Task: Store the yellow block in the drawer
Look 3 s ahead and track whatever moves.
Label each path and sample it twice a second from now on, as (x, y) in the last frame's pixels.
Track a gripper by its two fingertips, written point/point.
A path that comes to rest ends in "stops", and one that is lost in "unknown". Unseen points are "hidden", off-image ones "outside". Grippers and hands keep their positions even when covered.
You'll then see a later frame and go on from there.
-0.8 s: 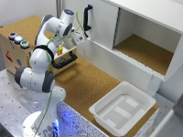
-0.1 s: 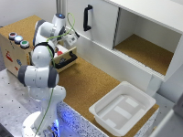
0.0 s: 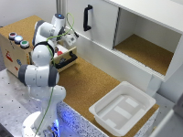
gripper: (54, 46)/(52, 48) (51, 50)/(48, 52) (52, 50)/(48, 53) (54, 46)/(46, 52) (54, 46)/(46, 51) (50, 41)/(42, 46) (43, 34)/(35, 39)

